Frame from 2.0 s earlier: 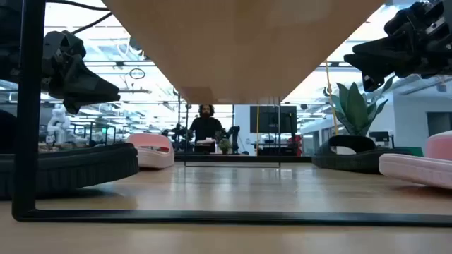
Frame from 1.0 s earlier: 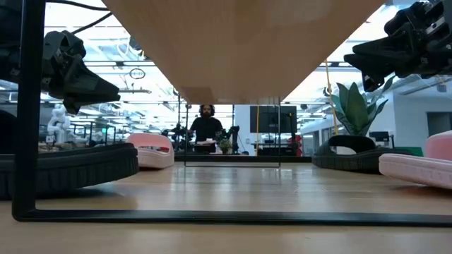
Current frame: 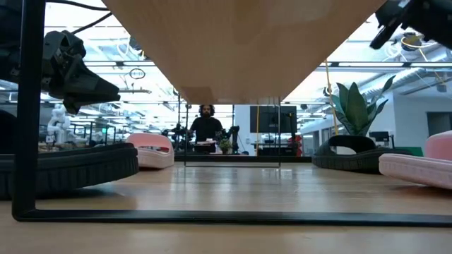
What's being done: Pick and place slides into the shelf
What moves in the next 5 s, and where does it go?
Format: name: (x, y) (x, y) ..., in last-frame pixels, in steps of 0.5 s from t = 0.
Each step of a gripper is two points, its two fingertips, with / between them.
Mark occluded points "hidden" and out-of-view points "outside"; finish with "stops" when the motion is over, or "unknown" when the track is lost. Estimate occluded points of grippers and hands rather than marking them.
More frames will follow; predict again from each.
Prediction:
black slide sandal: (48, 164) (48, 164) (48, 164) (48, 164) (48, 164) (48, 164) (48, 164) (48, 164) (52, 164) (58, 165) (60, 166)
robot's left gripper: (120, 99)/(119, 93) (125, 39)/(122, 26) outside outside outside outside outside outside outside outside outside

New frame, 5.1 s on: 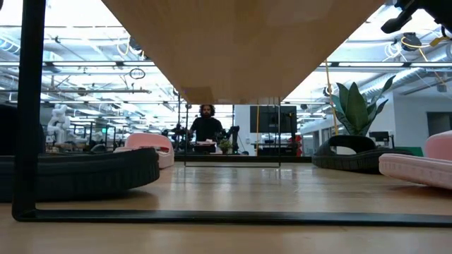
black slide sandal: (61, 166) (66, 165) (57, 151) (43, 134) (31, 117) (37, 88) (53, 46) hidden hidden hidden hidden

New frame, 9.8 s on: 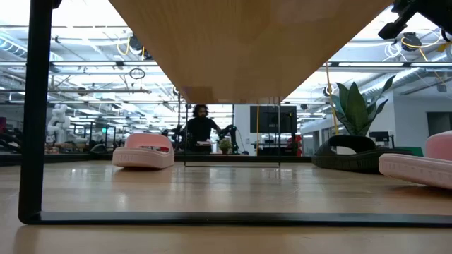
robot's right gripper: outside outside outside outside outside outside/(328, 7) (322, 60)/(322, 65) (327, 64)/(328, 68) (320, 94)/(320, 97) (325, 114)/(324, 118) (328, 127)/(327, 129)

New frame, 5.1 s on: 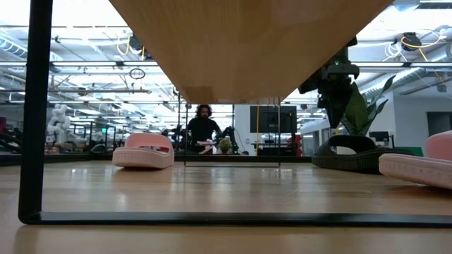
robot's right gripper: (328, 125)/(326, 128) (318, 126)/(316, 128) (319, 128)/(318, 129) (325, 126)/(321, 129) (328, 122)/(324, 128) (329, 134)/(325, 139) (330, 136)/(325, 143) (328, 136)/(324, 141) (323, 132)/(321, 137) (329, 137)/(326, 143) (325, 137)/(322, 143)

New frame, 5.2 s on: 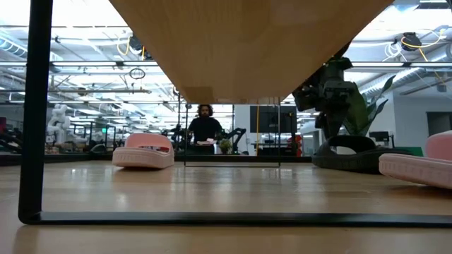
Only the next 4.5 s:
black slide sandal: (359, 156) (363, 157) (368, 156) (370, 156) (371, 157) (371, 157) (364, 153) (351, 147) (347, 136) (341, 115)
robot's right gripper: (328, 140)/(326, 145) (335, 142)/(332, 149) (339, 139)/(337, 147) (353, 147)/(351, 156) (351, 148)/(351, 152) (351, 152)/(350, 152) (332, 129)/(332, 129) (329, 121)/(329, 121) (330, 106)/(330, 106) (334, 84)/(334, 84)

